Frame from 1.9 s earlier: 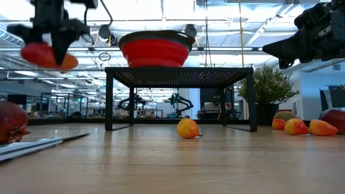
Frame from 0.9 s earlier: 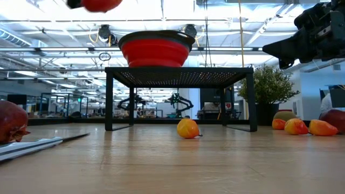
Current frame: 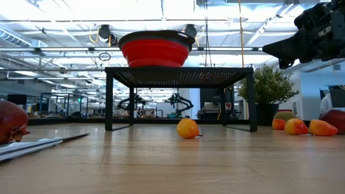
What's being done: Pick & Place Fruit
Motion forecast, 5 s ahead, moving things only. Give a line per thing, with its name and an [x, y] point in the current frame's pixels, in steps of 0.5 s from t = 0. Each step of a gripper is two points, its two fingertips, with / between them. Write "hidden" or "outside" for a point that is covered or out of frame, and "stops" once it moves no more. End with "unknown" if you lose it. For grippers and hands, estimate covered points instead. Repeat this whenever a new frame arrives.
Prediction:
red-orange mango: hidden hidden hidden hidden hidden [160, 10] [166, 23] [165, 33] [164, 36] hidden hidden
robot's left gripper: outside outside outside [147, 15]/outside [150, 28]/[161, 16] [162, 22]/[172, 10] [161, 38]/[172, 32] [158, 46]/[170, 40] [157, 49]/[169, 43] [157, 55]/[169, 51] [155, 56]/[167, 52]

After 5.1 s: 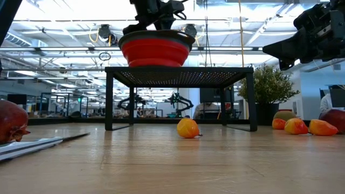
robot's left gripper: [155, 56]/[167, 52] [155, 57]/[167, 53] [155, 57]/[167, 52] [155, 57]/[167, 52] [155, 62]/[167, 58] [154, 62]/[168, 57] [151, 58]/[166, 51] [142, 24]/[155, 6] outside outside outside

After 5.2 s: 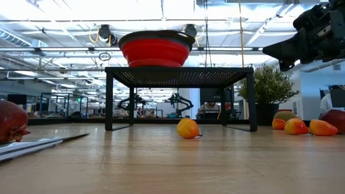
robot's left gripper: outside outside [52, 11]/outside [50, 30]/[58, 18] [47, 32]/[49, 20] outside outside outside outside outside outside

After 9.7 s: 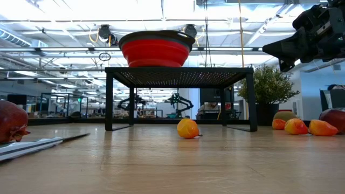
brown kiwi: hidden hidden hidden hidden hidden hidden hidden [3, 40] [34, 17] hidden hidden
robot's left gripper: outside outside outside outside outside outside outside outside [30, 36]/[53, 13] outside outside

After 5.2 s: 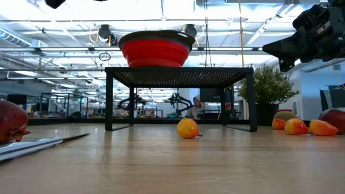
brown kiwi: hidden [116, 0] hidden hidden hidden hidden hidden hidden [160, 4] [156, 7] hidden
robot's left gripper: outside [127, 6]/outside [129, 3]/outside [134, 19]/[144, 1] outside outside outside outside [159, 18]/[166, 4] [162, 32]/[169, 24] [157, 58]/[163, 53]

